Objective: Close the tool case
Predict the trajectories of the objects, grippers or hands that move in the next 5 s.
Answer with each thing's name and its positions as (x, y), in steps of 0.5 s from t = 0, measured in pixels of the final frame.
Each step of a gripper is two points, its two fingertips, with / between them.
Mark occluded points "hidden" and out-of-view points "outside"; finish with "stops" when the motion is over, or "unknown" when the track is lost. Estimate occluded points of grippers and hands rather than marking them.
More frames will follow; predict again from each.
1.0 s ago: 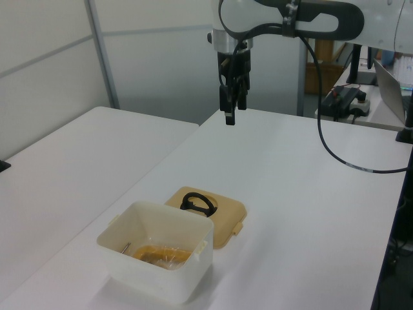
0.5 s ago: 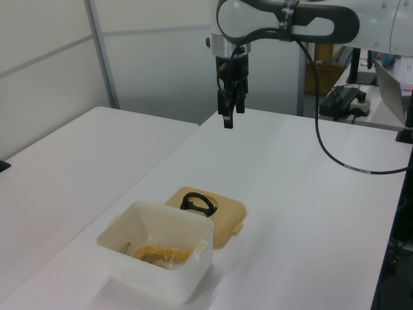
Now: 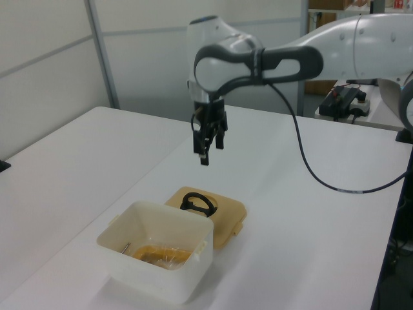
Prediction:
tan lid with black handle: (201, 216) (201, 216) (201, 216) (201, 216) (201, 216) (202, 215) (208, 200) (211, 175) (202, 178) (186, 197) (174, 216)
gripper: (220, 148)/(207, 163) (213, 166)/(198, 183) (210, 183)/(194, 200) (207, 192)/(192, 209) (205, 199)/(196, 210) (201, 201)/(199, 203) (208, 182)/(207, 184) (215, 155)/(214, 156) (204, 159)/(202, 161) (187, 176)/(186, 179) (175, 196)/(173, 198)

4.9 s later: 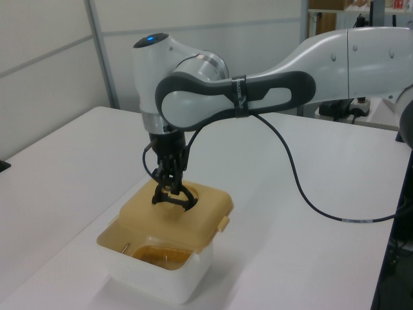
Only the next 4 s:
tan lid with black handle: (176, 214) (172, 222) (165, 225) (158, 227) stops
gripper: (178, 190)/(176, 193) (174, 198)/(171, 201) (167, 202)/(165, 204) (161, 203)/(158, 206) (162, 202)/(153, 212) (168, 195)/(149, 217) (195, 162)/(178, 186) (221, 135)/(207, 155) (247, 113)/(234, 131)

